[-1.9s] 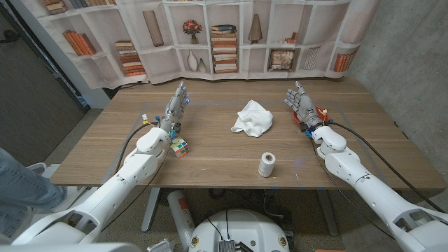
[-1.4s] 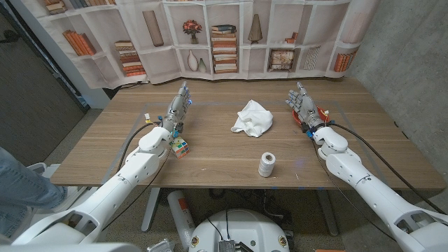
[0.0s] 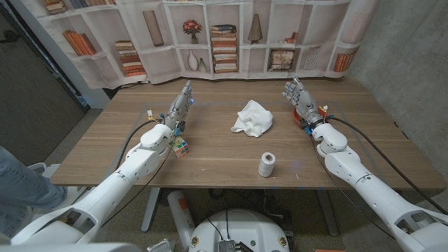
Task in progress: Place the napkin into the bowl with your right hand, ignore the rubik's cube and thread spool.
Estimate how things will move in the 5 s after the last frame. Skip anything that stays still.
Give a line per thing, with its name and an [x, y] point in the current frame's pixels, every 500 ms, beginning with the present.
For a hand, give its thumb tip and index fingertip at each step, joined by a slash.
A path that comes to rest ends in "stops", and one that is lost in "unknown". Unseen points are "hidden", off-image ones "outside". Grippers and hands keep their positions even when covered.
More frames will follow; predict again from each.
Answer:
right robot hand: [291, 87]/[295, 78] [288, 86]/[290, 77] [284, 85]/[286, 76] [281, 84]/[281, 76] [276, 82]/[278, 76] [271, 81]/[274, 76] [266, 80]/[271, 75] [260, 82]/[267, 74] [256, 86]/[263, 75] [253, 89]/[260, 76] [250, 93]/[258, 77]

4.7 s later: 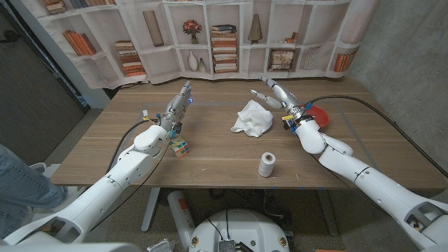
right robot hand: [252, 91]/[259, 76] [249, 94]/[257, 78] [247, 97]/[254, 79] [244, 100]/[252, 80] [244, 101]/[252, 82] [243, 104]/[251, 85] [242, 108]/[249, 88] [242, 112]/[248, 91] [242, 116]/[246, 94] [242, 120]/[245, 96] [243, 122]/[246, 99]

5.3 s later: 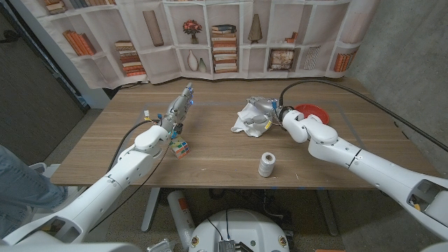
right robot hand: [244, 122]/[247, 100] [247, 125]/[249, 104] [250, 126]/[251, 109] [253, 127]/[251, 113] [254, 126]/[252, 116] [255, 125]/[252, 116] [255, 123]/[253, 116] [256, 122]/[253, 115] [256, 119]/[253, 112] [257, 117]/[254, 110] [257, 114]/[254, 107]

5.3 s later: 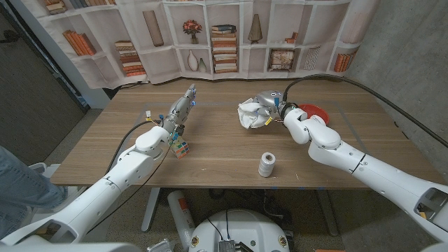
white cloth napkin: [253, 113] [253, 110] [254, 106] [256, 102] [259, 99] [264, 96] [270, 95] [278, 93] [286, 93] [292, 93] [296, 94]
right robot hand: [258, 113]/[255, 106] [258, 109]/[255, 102] [259, 105]/[256, 98] [261, 102]/[258, 95] [264, 98]/[261, 92] [269, 95]/[266, 89] [275, 93]/[272, 88] [283, 92]/[280, 86] [291, 91]/[288, 85] [297, 91]/[294, 85] [301, 92]/[298, 87]

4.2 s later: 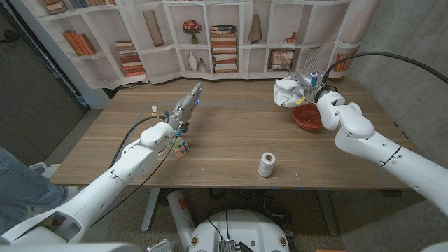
white cloth napkin: [289, 92] [294, 93] [298, 94] [302, 95] [306, 98] [309, 100] [311, 102] [311, 104] [311, 107] [311, 110] [312, 112]
right robot hand: [294, 90]/[291, 85] [298, 91]/[296, 86] [303, 93]/[300, 87] [307, 94]/[305, 88] [311, 96]/[309, 91] [314, 98]/[311, 93] [315, 101]/[312, 95] [316, 103]/[313, 97] [316, 105]/[313, 100] [315, 109]/[312, 103] [315, 111]/[312, 105]

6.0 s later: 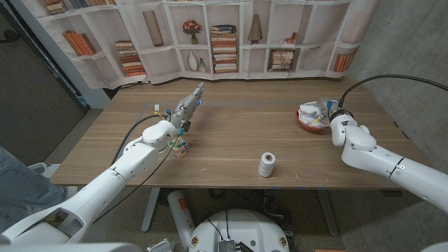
right robot hand: [314, 114]/[312, 109] [312, 116]/[311, 110] [309, 118]/[309, 110] [306, 118]/[308, 108] [303, 117]/[308, 107] [300, 116]/[308, 105] [300, 114]/[309, 104] [300, 113]/[311, 103] [302, 112]/[313, 101] [306, 112]/[315, 100] [308, 111]/[316, 99]

